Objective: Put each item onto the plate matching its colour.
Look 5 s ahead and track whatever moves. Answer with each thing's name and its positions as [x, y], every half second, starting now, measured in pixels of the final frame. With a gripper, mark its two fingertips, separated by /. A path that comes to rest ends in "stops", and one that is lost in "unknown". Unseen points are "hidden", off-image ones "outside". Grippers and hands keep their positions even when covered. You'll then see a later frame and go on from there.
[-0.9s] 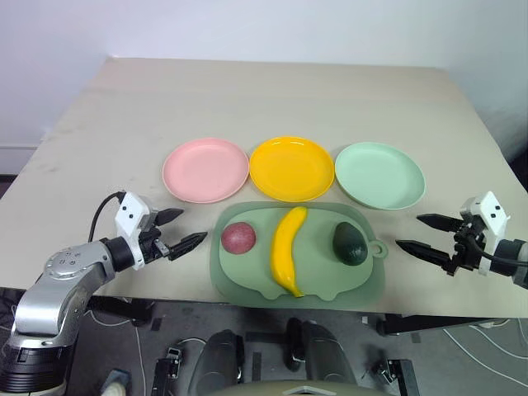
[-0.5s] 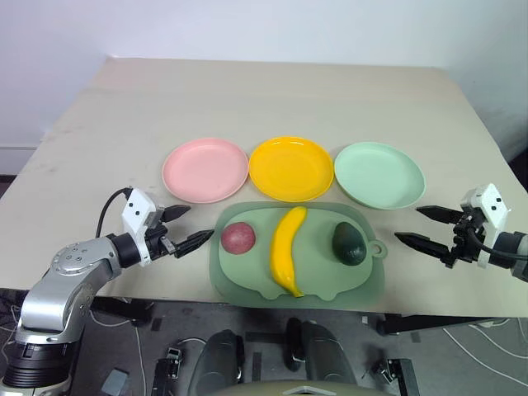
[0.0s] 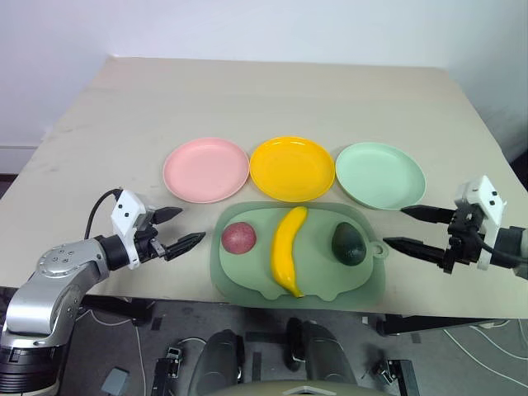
dark green avocado: [349, 243] [349, 243] [348, 243] [345, 238] [350, 222] [362, 196] [371, 176] hidden hidden hidden hidden
left gripper: [183, 210]/[206, 233] [183, 205]/[206, 228] [183, 203]/[207, 226] [183, 206]/[206, 228] [183, 204]/[206, 226] [183, 200]/[207, 223] [184, 198]/[207, 221] [186, 199]/[210, 223] [189, 200]/[212, 225] [188, 203]/[211, 227] [187, 204]/[211, 228]
right gripper: [400, 210]/[383, 239] [376, 220]/[354, 251] [357, 229]/[335, 258] [351, 229]/[329, 255] [356, 214]/[335, 237] [367, 189]/[347, 211] [375, 167]/[355, 188] [329, 184]/[330, 212] [283, 202]/[305, 236] [271, 215]/[294, 240] [270, 212]/[289, 230]

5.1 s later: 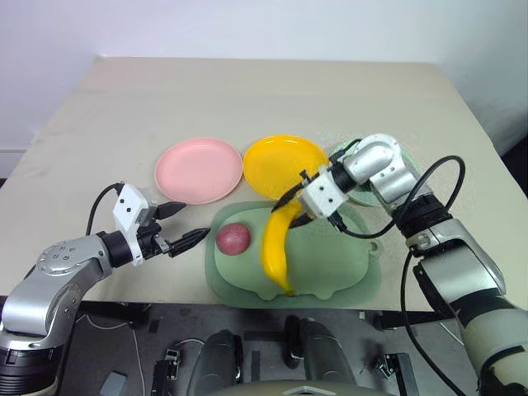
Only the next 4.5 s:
yellow banana: [277, 245] [276, 196] [282, 158] [283, 162] [285, 163] [287, 163] stops
round reddish-purple fruit: [238, 238] [238, 238] [238, 238] [238, 238] [238, 238] [220, 217] [198, 191] [177, 166] [206, 170] [232, 175]
left gripper: [186, 205]/[210, 229] [186, 203]/[210, 227] [186, 200]/[210, 226] [202, 198]/[214, 233] [226, 223]/[229, 259] [215, 203]/[223, 234] [193, 178]/[206, 204] [172, 154]/[189, 174] [161, 158]/[185, 176] [148, 166]/[177, 182]
right gripper: [271, 211]/[288, 228] [280, 168]/[289, 194] [294, 135]/[295, 172] [323, 116]/[315, 155] [331, 114]/[314, 156] [322, 153]/[311, 195] [310, 182]/[303, 225] [299, 211]/[295, 254] [315, 199]/[306, 238] [330, 190]/[318, 225]

